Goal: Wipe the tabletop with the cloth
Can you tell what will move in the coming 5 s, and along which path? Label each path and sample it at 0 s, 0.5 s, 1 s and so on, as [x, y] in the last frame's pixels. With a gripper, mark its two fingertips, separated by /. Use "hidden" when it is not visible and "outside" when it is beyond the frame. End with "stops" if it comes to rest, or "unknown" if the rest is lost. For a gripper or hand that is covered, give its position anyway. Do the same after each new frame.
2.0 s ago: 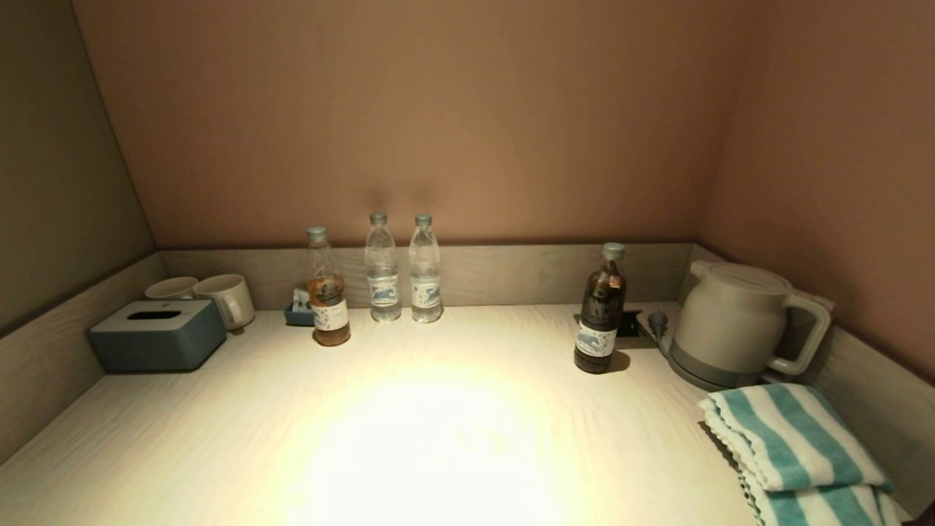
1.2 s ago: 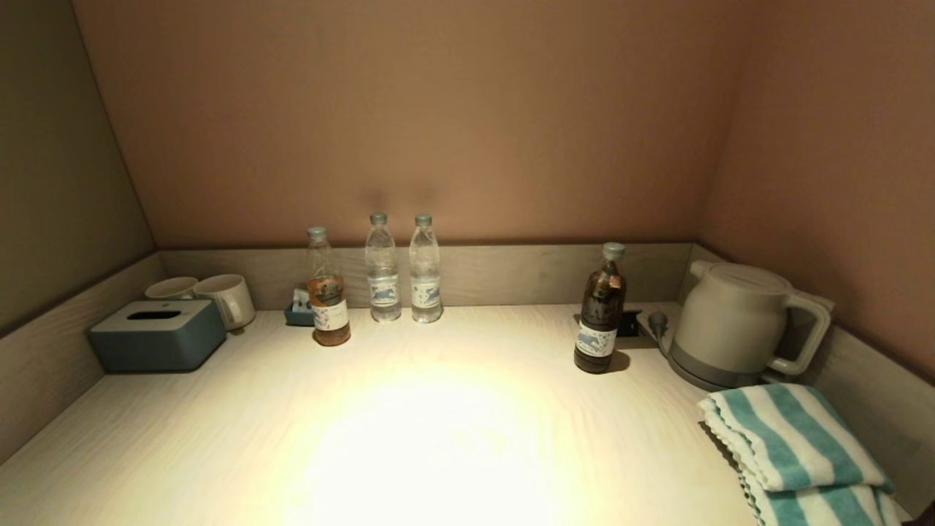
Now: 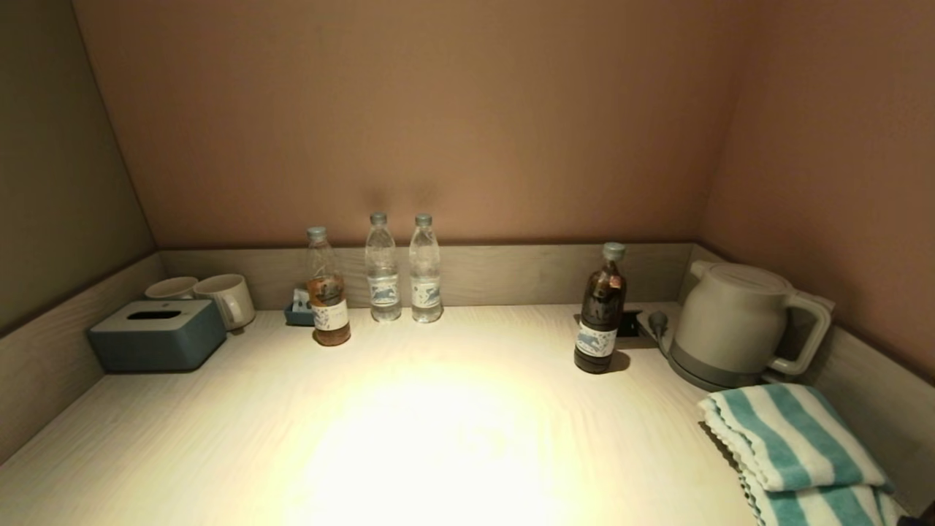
robot's right gripper: [894, 511]/[895, 511] [795, 434]/[795, 434] [774, 439]/[775, 439] [755, 437]/[791, 439] [723, 436]/[792, 442] [728, 426]/[808, 438] [738, 407]/[828, 419] [743, 408]/[834, 425] [739, 424]/[827, 444] [730, 431]/[814, 451] [728, 447]/[802, 465]

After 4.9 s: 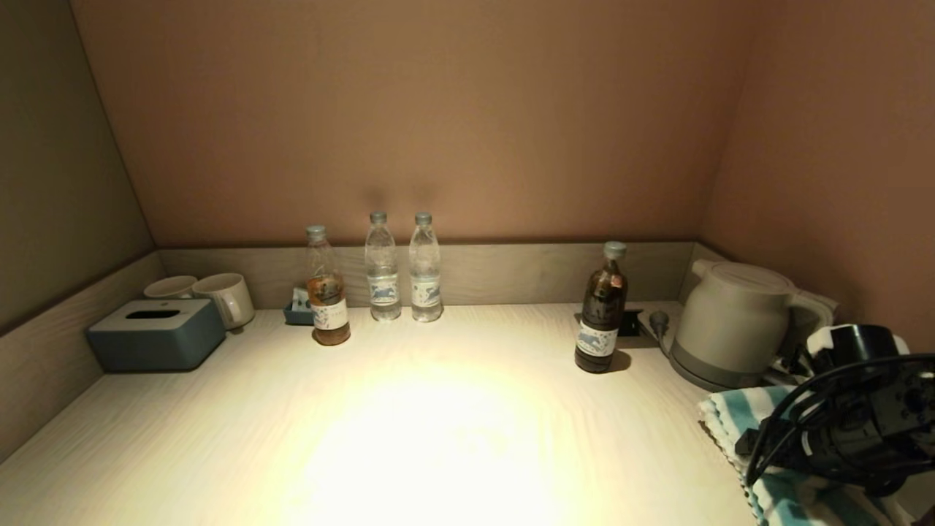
teal and white striped cloth: [802, 462] [794, 460] [770, 445] [728, 419] [653, 381] [589, 365] [532, 376] [505, 405] [498, 413] [465, 422] [403, 470]
robot's right gripper: [725, 442]/[808, 462] [742, 456]/[784, 467] [748, 457]/[775, 464] [710, 403]/[722, 405] [635, 368]/[646, 367] [578, 347]/[589, 346] [517, 366]/[526, 364] [485, 399]/[494, 396] [478, 412]/[487, 409] [445, 432]/[455, 428] [378, 476]/[389, 469]

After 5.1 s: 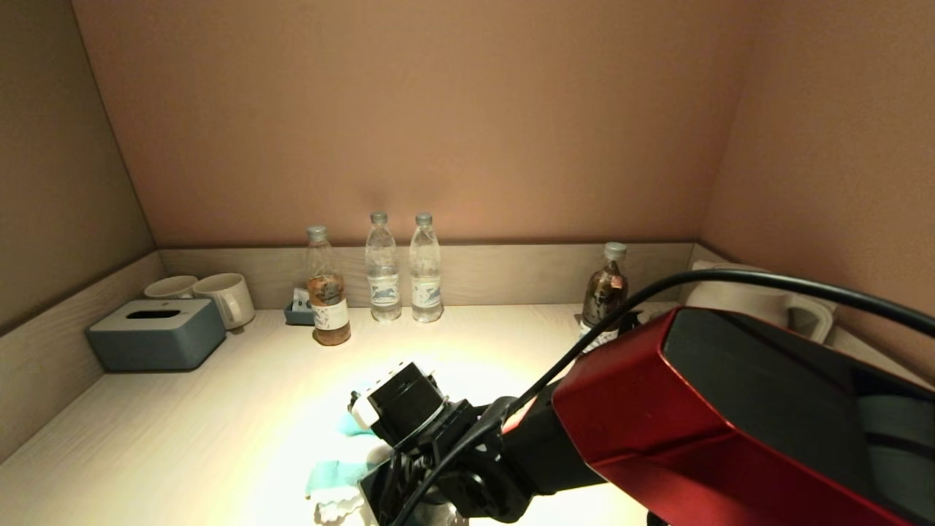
teal and white striped cloth: [386, 484] [408, 510] [505, 446] [499, 424] [492, 402] [438, 437] [428, 481] [513, 459] [546, 405] [498, 400] [427, 438]
robot's right gripper: [368, 490]/[379, 482] [412, 506]/[422, 498] [500, 447]/[509, 444] [528, 398]/[536, 397] [478, 402]/[487, 400] [422, 432]/[432, 427] [414, 477]/[425, 470] [499, 451]/[509, 446] [543, 401]/[553, 399] [477, 391]/[485, 388] [403, 436]/[413, 430]

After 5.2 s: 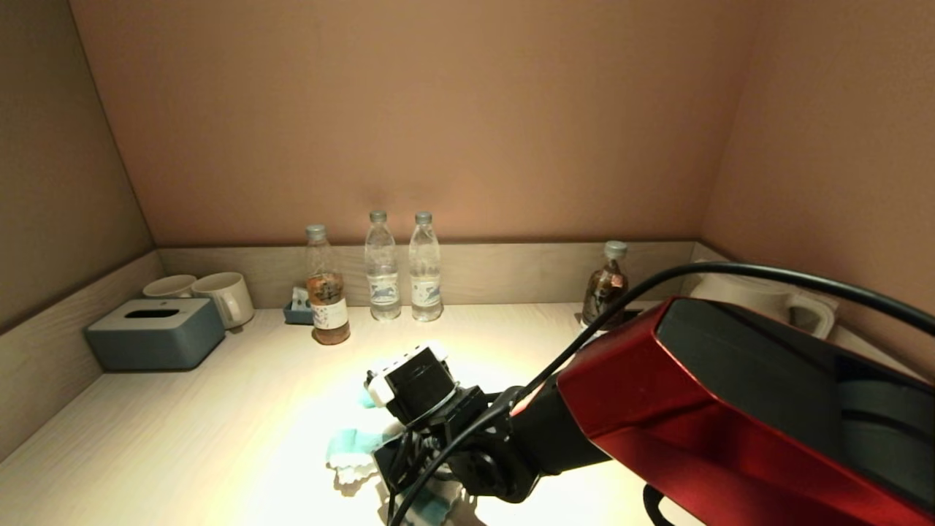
teal and white striped cloth: [399, 457] [322, 499] [300, 512] [321, 514] [412, 470] [503, 425] [499, 407] [471, 395] [421, 433] [413, 464] [506, 433]
robot's right gripper: [379, 452]/[389, 445] [306, 487]/[318, 477] [288, 489]/[300, 479] [316, 511]/[328, 501] [416, 456]/[426, 449] [486, 418]/[495, 414] [519, 388]/[528, 386] [485, 382]/[493, 380] [387, 428]/[397, 423] [387, 470]/[398, 462] [497, 449]/[507, 444]

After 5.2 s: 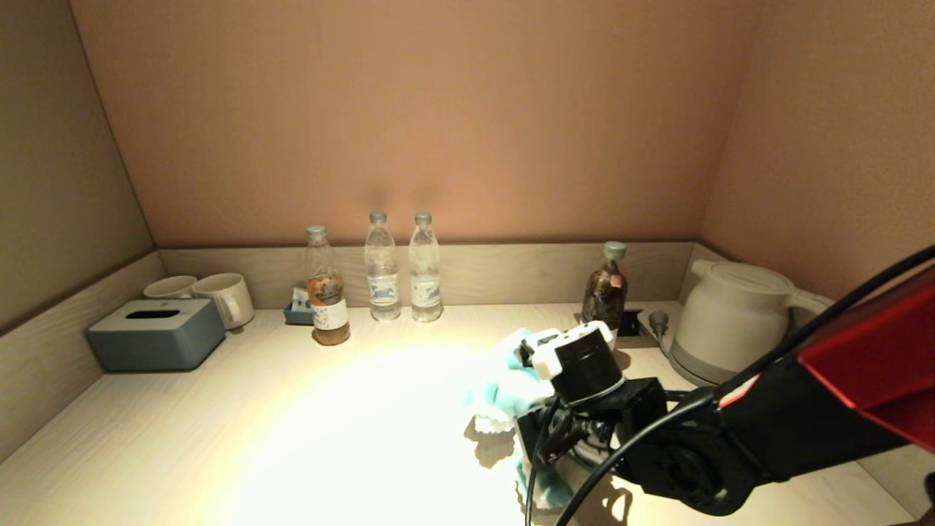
teal and white striped cloth: [544, 421] [646, 357] [758, 390] [771, 438] [772, 445] stops
robot's right gripper: [520, 413]/[530, 409] [624, 352]/[635, 351] [734, 381]/[747, 382] [748, 429]/[762, 431] [750, 435]/[763, 437] [731, 428]/[765, 434] [724, 411]/[790, 421] [735, 399]/[820, 409] [746, 396]/[842, 401] [757, 370]/[859, 364] [764, 304]/[867, 295]

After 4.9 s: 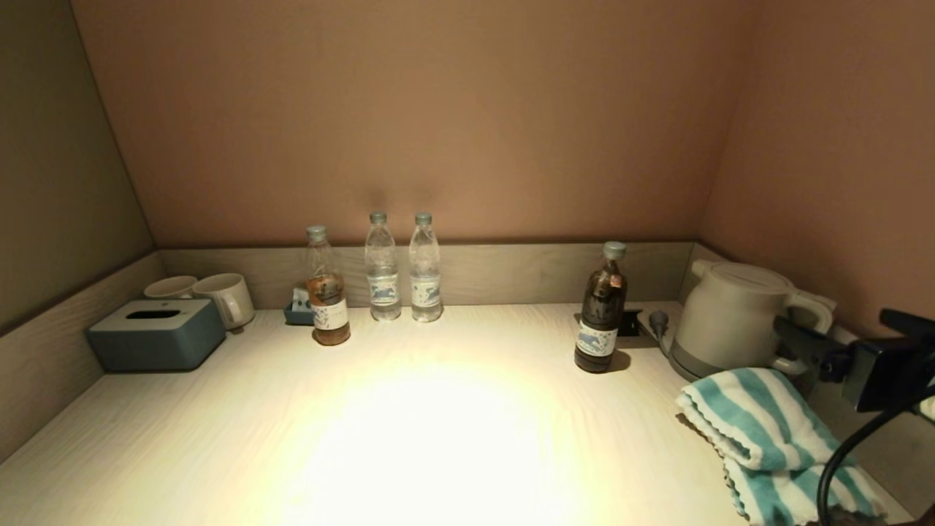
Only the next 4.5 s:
robot's right gripper: [763, 315]/[866, 306] [777, 297]/[839, 289] [792, 307]/[793, 307] [796, 321]/[797, 321] [821, 336]/[821, 336] [842, 364]/[843, 364] [879, 398]/[880, 397] [926, 428]/[927, 428] outside outside

